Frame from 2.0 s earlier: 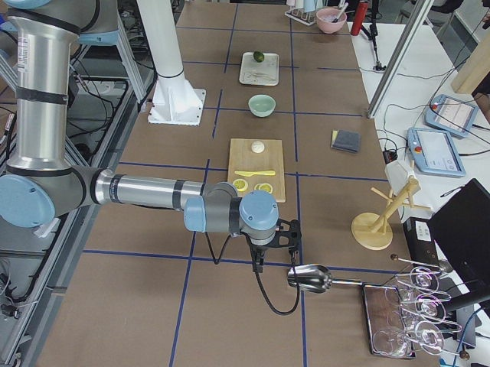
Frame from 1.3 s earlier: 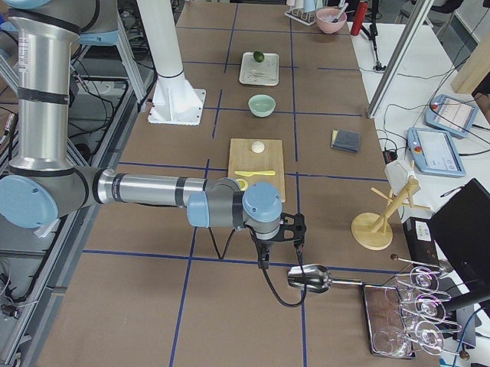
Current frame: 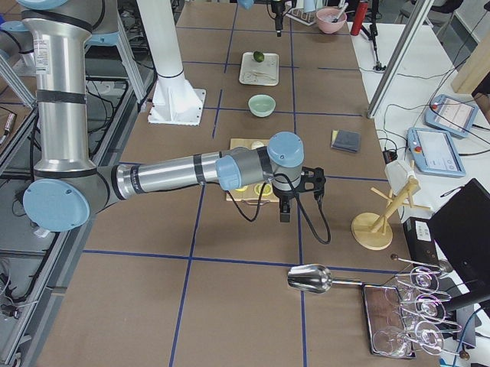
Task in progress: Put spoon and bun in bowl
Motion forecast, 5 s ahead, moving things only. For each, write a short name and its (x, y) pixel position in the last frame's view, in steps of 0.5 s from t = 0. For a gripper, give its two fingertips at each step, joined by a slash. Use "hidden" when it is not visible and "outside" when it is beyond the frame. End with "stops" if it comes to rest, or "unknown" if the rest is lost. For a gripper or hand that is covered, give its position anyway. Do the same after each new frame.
white spoon: (261, 76) (261, 76) (261, 76) (261, 76) (261, 76) (261, 76) (261, 76) (262, 74) (266, 68) (270, 62) (272, 64)
left gripper: (285, 222)/(285, 219) (282, 205)/(282, 201) (278, 187)/(279, 184) (275, 172)/(276, 169) (275, 165)/(275, 162) (274, 162)/(274, 159) (273, 160)/(273, 157) (271, 157)/(272, 154) (267, 153)/(268, 150) (264, 150)/(264, 146) (257, 152)/(257, 147)
right gripper: (279, 37)/(279, 34) (274, 51)/(274, 48) (269, 65)/(269, 62) (265, 76)/(265, 73) (264, 79)/(264, 75) (264, 78)/(264, 75) (264, 78)/(264, 75) (265, 75)/(265, 73) (269, 70)/(269, 67) (273, 64)/(272, 62) (275, 66)/(274, 63)

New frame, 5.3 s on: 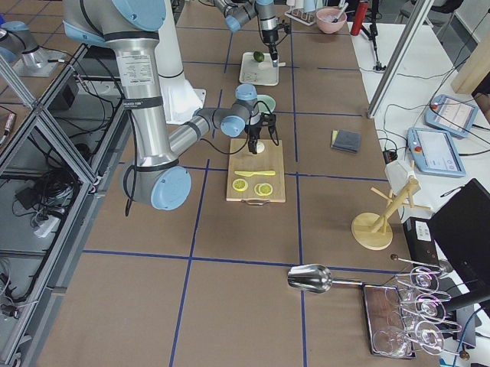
white round bun: (258, 146) (260, 145) (263, 142) (267, 136) (271, 130) (269, 120) (266, 109) (263, 98) (262, 104) (262, 109) (262, 109)
white spoon: (273, 65) (275, 71) (276, 76) hidden hidden hidden hidden (270, 102) stops
left gripper: (253, 154)/(253, 148) (256, 149)/(256, 143) (258, 143)/(258, 139) (262, 137)/(262, 133) (266, 131)/(266, 127) (264, 121)/(264, 116) (261, 109)/(261, 105) (258, 98)/(258, 94) (258, 100)/(257, 96) (260, 104)/(259, 99) (266, 109)/(265, 105)
right gripper: (276, 67)/(275, 64) (277, 73)/(277, 71) (277, 80)/(277, 78) (276, 88)/(276, 85) (274, 95)/(274, 93) (280, 81)/(280, 78) (288, 61)/(288, 59) (296, 43)/(295, 39) (297, 32)/(297, 30) (299, 26)/(298, 24) outside

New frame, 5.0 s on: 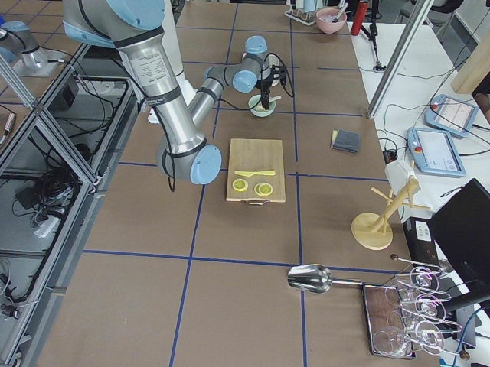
left gripper: (266, 109)/(265, 106) (287, 142)/(287, 139) (298, 186)/(299, 183) (304, 237)/(303, 233) (300, 259)/(299, 255) (292, 266)/(292, 262) (285, 273)/(285, 268) (281, 275)/(281, 271) (277, 277)/(277, 274) stops

